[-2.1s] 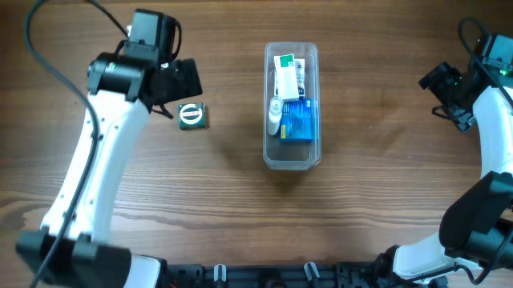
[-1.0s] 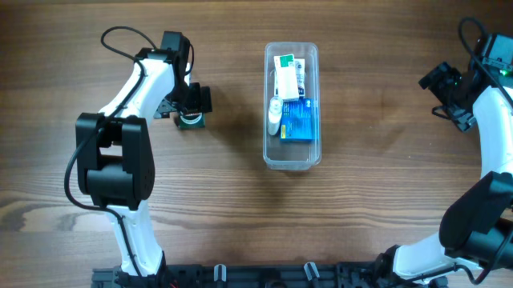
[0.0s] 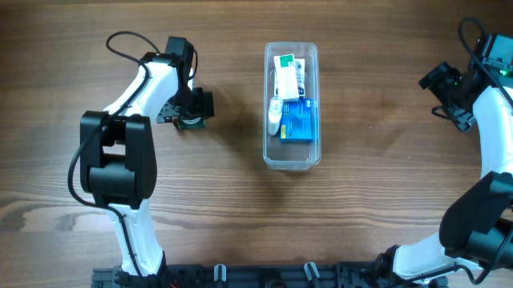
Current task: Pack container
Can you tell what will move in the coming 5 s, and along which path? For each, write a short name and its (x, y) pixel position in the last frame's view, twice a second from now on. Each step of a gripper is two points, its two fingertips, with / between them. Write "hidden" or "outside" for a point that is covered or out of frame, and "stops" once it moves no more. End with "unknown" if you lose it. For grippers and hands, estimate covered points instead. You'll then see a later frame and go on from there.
small dark green box with round white label: (192, 116) (190, 116) hidden hidden hidden hidden hidden hidden (296, 151) stops
robot's left gripper: (175, 120)/(209, 117) (180, 120)/(204, 118) (180, 115)/(201, 113) (226, 85)/(253, 88) (296, 109)/(323, 121) (288, 121)/(312, 124) (287, 123)/(311, 125) (289, 129)/(312, 131) (288, 128)/(315, 130) (290, 115)/(320, 116) (245, 121)/(290, 133)

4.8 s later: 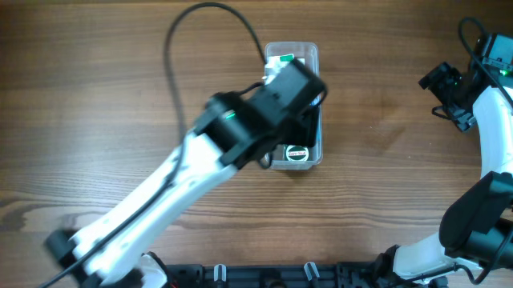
robot's left gripper: (272, 118)/(310, 124) (242, 97)/(290, 115) (197, 104)/(245, 101) (187, 121)/(235, 130) (183, 107)/(224, 127) (159, 133)/(202, 149) (151, 145)/(192, 153) (147, 151)/(189, 156) stops
robot's right gripper: (427, 85)/(454, 114) (427, 85)/(454, 114) (427, 85)/(454, 114) (427, 85)/(454, 114) (427, 85)/(454, 114) (427, 85)/(454, 114) (427, 85)/(454, 114) (427, 85)/(454, 114) (427, 85)/(454, 114) (427, 85)/(454, 114) (411, 54)/(446, 82)

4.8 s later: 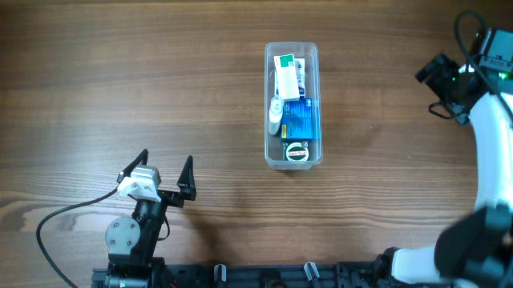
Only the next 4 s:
robot's right gripper: (424, 73)/(453, 103) (415, 51)/(453, 78) (428, 72)/(468, 97) (371, 127)/(414, 126) (358, 148)/(401, 141) stops

